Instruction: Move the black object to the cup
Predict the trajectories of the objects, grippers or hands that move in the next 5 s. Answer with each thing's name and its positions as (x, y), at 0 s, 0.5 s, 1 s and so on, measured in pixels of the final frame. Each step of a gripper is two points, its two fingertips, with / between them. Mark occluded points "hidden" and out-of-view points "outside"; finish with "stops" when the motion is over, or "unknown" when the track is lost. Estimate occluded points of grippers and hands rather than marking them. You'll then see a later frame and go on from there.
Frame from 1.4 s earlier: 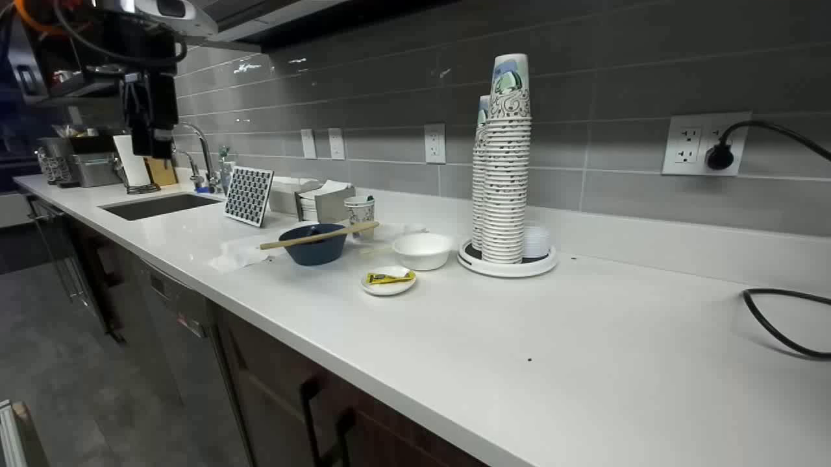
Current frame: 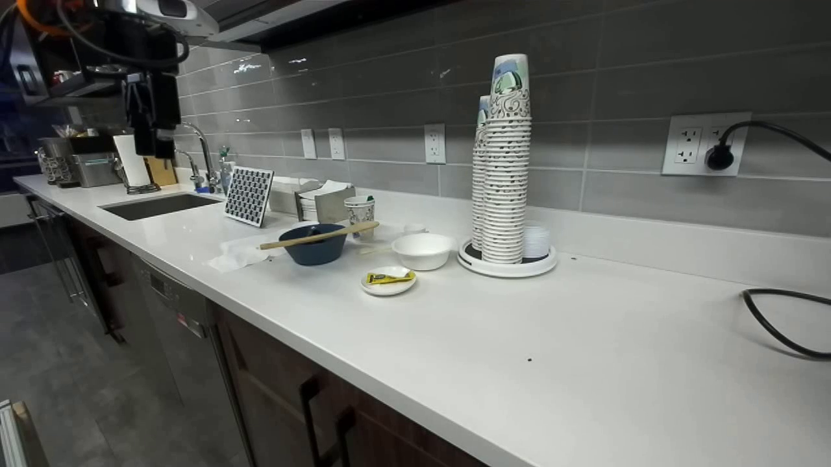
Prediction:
small round black object: hidden hidden hidden hidden hidden hidden hidden (313, 240) (305, 213) (318, 186) (341, 178)
gripper: (166, 157)/(149, 155) (254, 164)/(236, 160) (271, 187)/(258, 183) (288, 194)/(274, 187) (309, 220)/(297, 208) (313, 228)/(304, 218) (315, 234)/(311, 228) (314, 236)/(313, 235) (299, 208)/(299, 208) (318, 180)/(318, 179) (340, 172)/(339, 171)

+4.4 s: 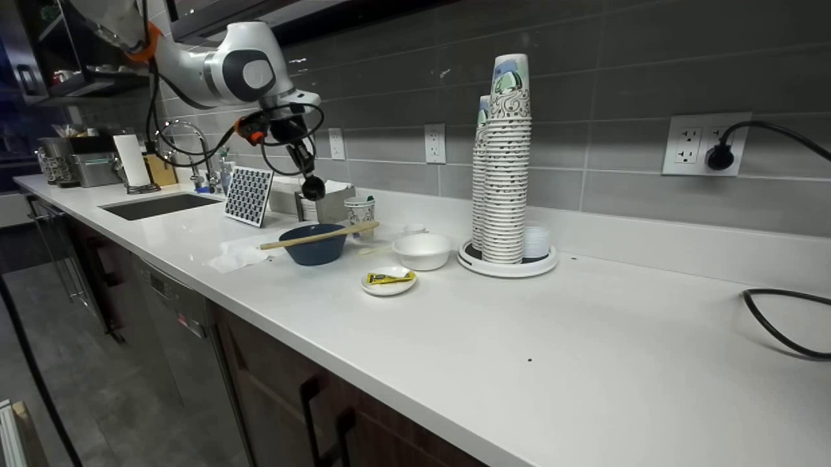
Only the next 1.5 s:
small round black object: (313, 188) (336, 179) (348, 186) (355, 200)
gripper: (312, 183)/(312, 183) (337, 172)/(336, 171) (350, 175)/(349, 175) (355, 181)/(351, 178)

